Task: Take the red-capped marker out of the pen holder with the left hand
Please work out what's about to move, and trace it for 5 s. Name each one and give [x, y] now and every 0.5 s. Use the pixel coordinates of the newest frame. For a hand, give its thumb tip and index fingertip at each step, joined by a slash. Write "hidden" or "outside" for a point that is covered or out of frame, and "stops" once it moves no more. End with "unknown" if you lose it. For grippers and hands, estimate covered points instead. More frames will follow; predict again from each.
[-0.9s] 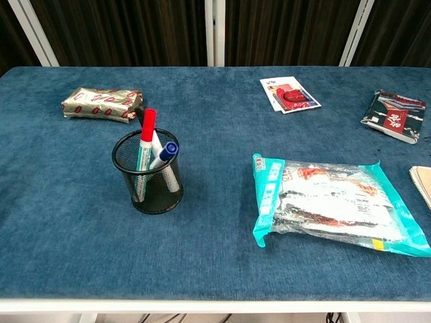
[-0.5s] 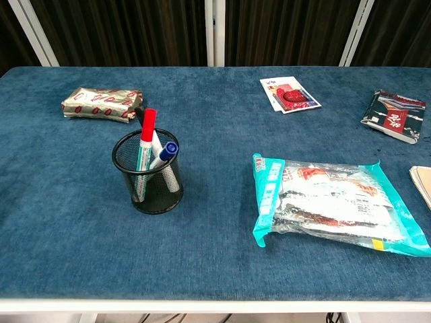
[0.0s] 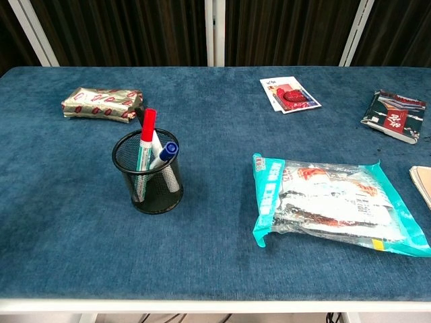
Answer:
white marker with black cap: [157, 149] [157, 149] [157, 149] [157, 149] [157, 149] [157, 149] [156, 148] [126, 112] [82, 42] [56, 64] [93, 137]
left robot hand: outside [43, 137]/[99, 53] [116, 133]/[161, 77] [135, 126]/[168, 92] [135, 124]/[159, 102] [136, 122]/[150, 110] [139, 121]/[145, 115] [140, 116]/[142, 111] outside [32, 73]/[34, 67] [36, 94]/[51, 50]

